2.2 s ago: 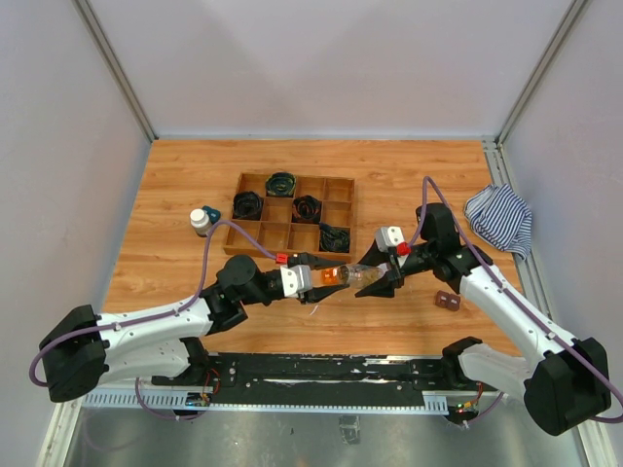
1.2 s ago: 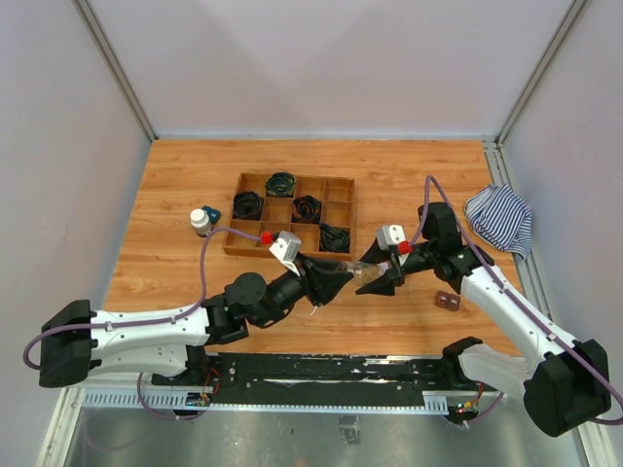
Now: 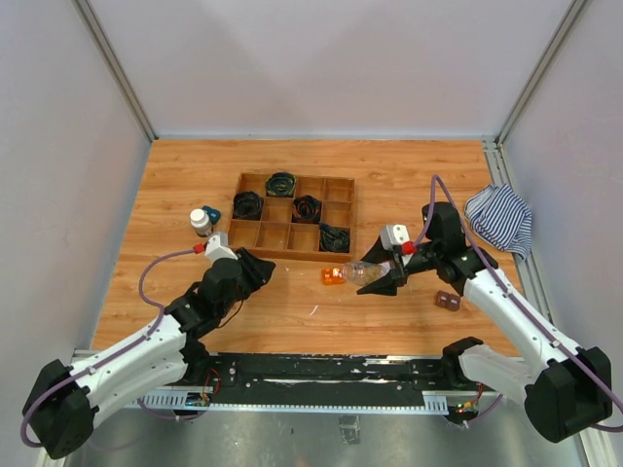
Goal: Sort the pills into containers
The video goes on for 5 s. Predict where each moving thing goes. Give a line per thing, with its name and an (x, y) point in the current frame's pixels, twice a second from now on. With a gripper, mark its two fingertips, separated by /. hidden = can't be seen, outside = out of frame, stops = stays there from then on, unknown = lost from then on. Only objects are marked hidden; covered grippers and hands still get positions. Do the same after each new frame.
clear pill bottle: (361, 272) (363, 272) (364, 271) (367, 268) (372, 264) (377, 259) (379, 252) (404, 186) (435, 151) (431, 193) (436, 195)
robot's left gripper: (263, 268)/(272, 263) (259, 281)/(268, 275) (255, 281)/(265, 275) (252, 278)/(274, 267) (274, 252)/(289, 256) (303, 249)/(313, 279) (319, 247)/(323, 273) (315, 229)/(331, 254) (331, 221)/(350, 247) (336, 223)/(353, 252) (331, 229)/(347, 261)
robot's right gripper: (357, 289)/(352, 268) (358, 290)/(353, 268) (359, 290)/(354, 268) (361, 286)/(357, 264) (366, 279)/(363, 257) (368, 276)/(366, 254) (370, 273)/(368, 251) (390, 175)/(397, 158) (433, 146)/(443, 131) (413, 211)/(419, 194) (421, 217)/(425, 204)

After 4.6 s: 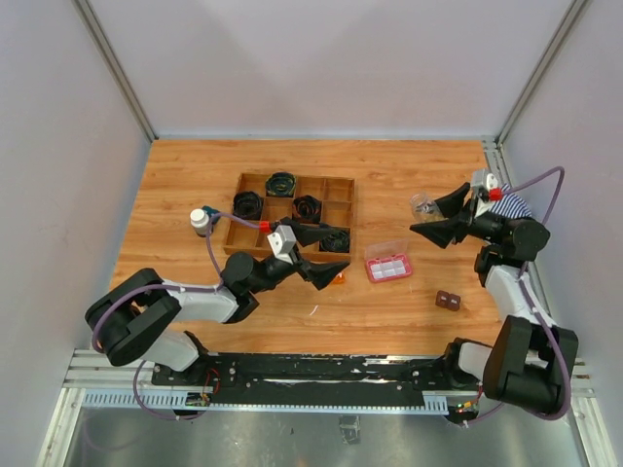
clear pill bottle: (426, 210) (440, 189) (435, 213) (430, 237) (425, 261) (422, 263) (420, 263) (418, 261) (417, 260) (416, 259) hidden
robot's right gripper: (412, 222)/(417, 205) (425, 203)/(429, 191) (429, 222)/(438, 203) (419, 268)/(421, 251) (421, 278)/(423, 261) stops

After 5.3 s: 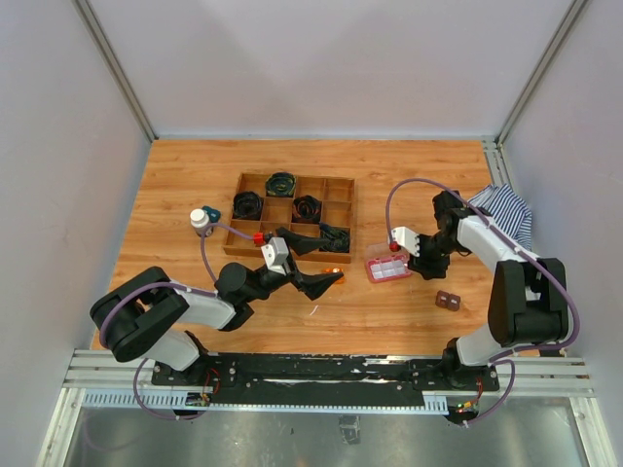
clear pill bottle: hidden hidden hidden hidden hidden hidden hidden (411, 256) (403, 242) (393, 223) (389, 224)
robot's left gripper: (329, 241)/(343, 272) (329, 241)/(343, 272) (329, 241)/(343, 273) (328, 242)/(342, 273) (329, 242)/(343, 273) (329, 242)/(343, 274) (329, 242)/(343, 274) (329, 242)/(342, 274) (317, 239)/(326, 260) (292, 242)/(313, 247) (265, 259)/(289, 258)
robot's right gripper: (425, 277)/(425, 261) (425, 278)/(424, 262) (425, 277)/(426, 260) (426, 277)/(428, 260) (425, 277)/(427, 260) (425, 277)/(427, 260) (423, 282)/(426, 265) (414, 276)/(418, 260) (400, 259)/(404, 241) (375, 230)/(380, 210) (375, 237)/(381, 217)

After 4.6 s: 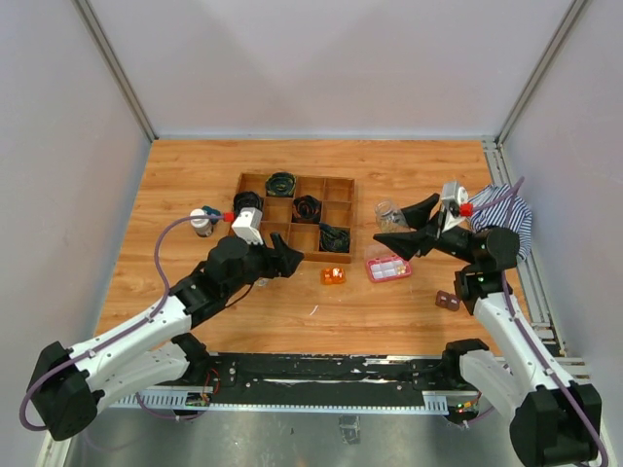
clear pill bottle: (391, 219) (388, 226) (387, 225) (386, 225) (385, 228) (380, 238) (369, 252) (361, 262) stops
bottle cap: (262, 280) hidden hidden hidden hidden hidden hidden (336, 255) (340, 257) stops
robot's left gripper: (280, 252)/(302, 253) (257, 269)/(281, 267) (250, 278)/(272, 275) (252, 279)/(270, 277) (257, 279)/(269, 278) (299, 264)/(306, 265) (322, 248)/(323, 253) (335, 253)/(337, 258) (338, 256)/(340, 260) stops
robot's right gripper: (375, 232)/(381, 213) (372, 239)/(377, 220) (371, 239)/(376, 220) (370, 238)/(375, 220) (370, 238)/(375, 220) (369, 252)/(371, 230) (359, 274)/(358, 253) (353, 279)/(352, 257) stops

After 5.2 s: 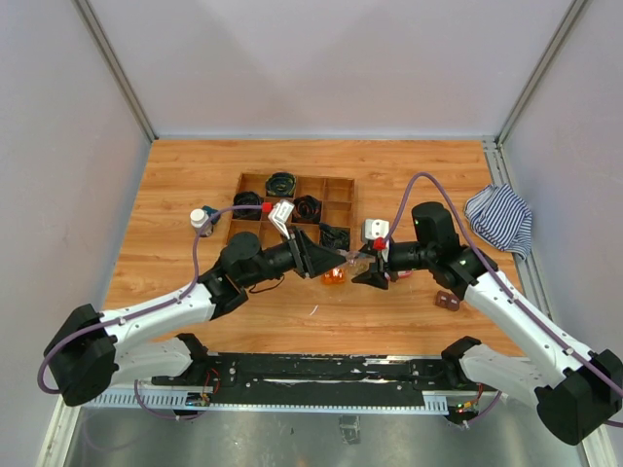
bottle cap: (344, 258) (348, 258) (349, 259) (351, 255) (350, 254) (352, 254) (353, 252) (355, 251) (356, 250) (355, 255) (355, 260)
robot's left gripper: (340, 256)/(345, 258) (344, 259)/(349, 262) (349, 257)/(353, 265) (354, 251)/(357, 263) (341, 249)/(351, 273) (313, 264)/(320, 291) (337, 238)/(363, 251) (339, 241)/(364, 253) (349, 244)/(365, 252) (351, 250)/(362, 258) (360, 257)/(364, 272)

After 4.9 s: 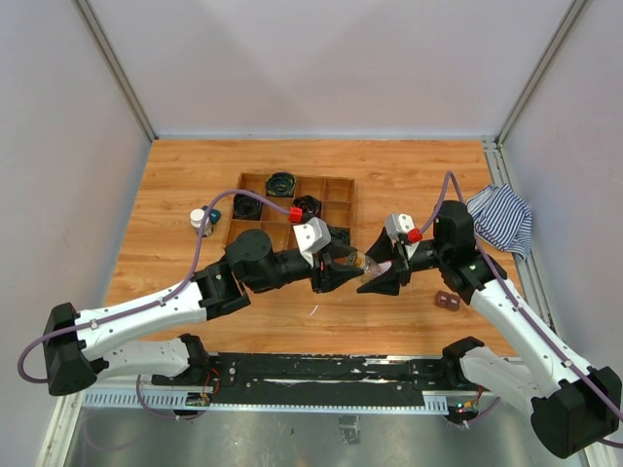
robot's left gripper: (359, 257)/(364, 272) (355, 246)/(363, 283) (322, 253)/(332, 284) (333, 241)/(358, 256) (346, 242)/(367, 252) (352, 249)/(364, 257) (357, 254)/(361, 270) (355, 245)/(360, 283) (324, 241)/(335, 272) (336, 239)/(357, 255) (340, 241)/(365, 256)

